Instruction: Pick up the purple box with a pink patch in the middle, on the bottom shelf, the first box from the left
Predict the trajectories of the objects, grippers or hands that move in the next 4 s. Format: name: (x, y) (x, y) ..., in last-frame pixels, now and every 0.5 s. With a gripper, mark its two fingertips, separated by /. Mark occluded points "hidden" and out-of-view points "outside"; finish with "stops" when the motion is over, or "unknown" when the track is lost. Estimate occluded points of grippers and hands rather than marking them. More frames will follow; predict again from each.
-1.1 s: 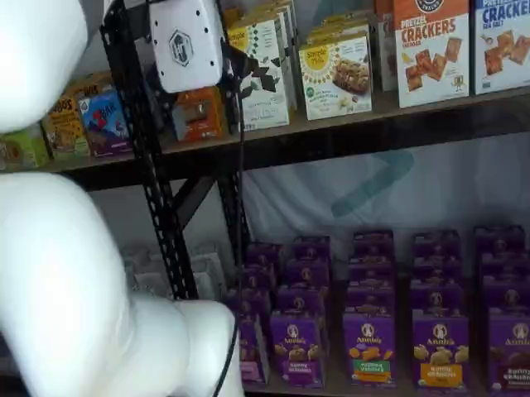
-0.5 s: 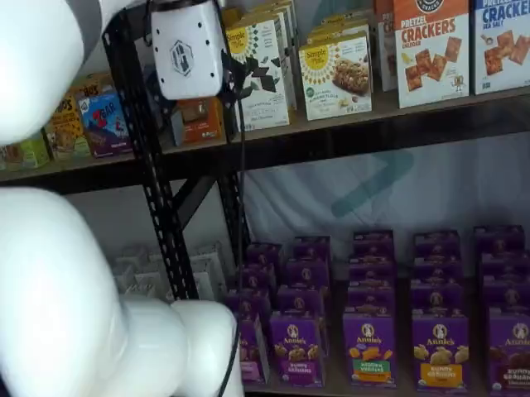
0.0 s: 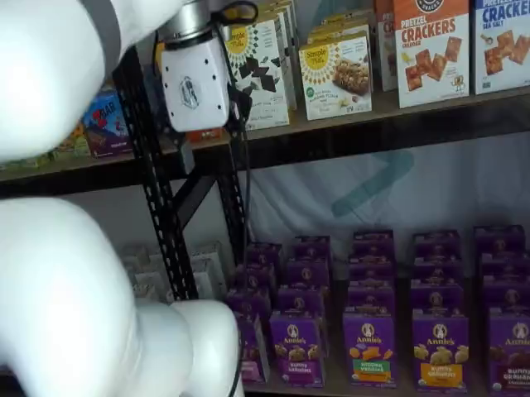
gripper: (191, 167)/(236, 163) (204, 200)/(247, 198) (214, 225)/(254, 224) (225, 252)/(263, 252) (231, 286)/(268, 287) (233, 305)/(268, 305) (231, 313)/(265, 312) stops

